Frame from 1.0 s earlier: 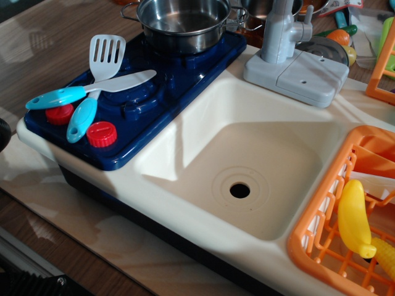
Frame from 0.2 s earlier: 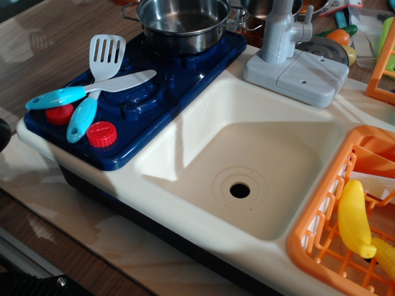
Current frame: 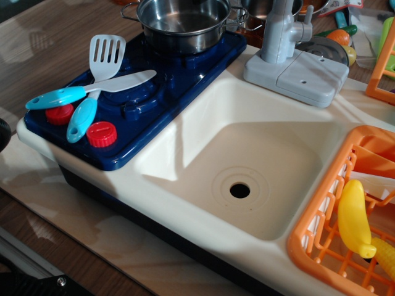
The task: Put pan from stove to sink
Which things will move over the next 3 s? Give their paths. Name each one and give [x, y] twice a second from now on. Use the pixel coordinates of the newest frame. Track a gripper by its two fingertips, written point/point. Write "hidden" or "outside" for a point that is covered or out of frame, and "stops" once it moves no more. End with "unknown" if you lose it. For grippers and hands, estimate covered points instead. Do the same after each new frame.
steel pan: [184, 20] [184, 20] [184, 20] [175, 20] [166, 20] [170, 23] [182, 28]
black robot gripper: outside [207, 32]/[179, 4] [209, 54]/[182, 29] [200, 54]/[181, 34] [192, 53]/[181, 40] [204, 54]/[195, 42] [230, 55]/[221, 42]

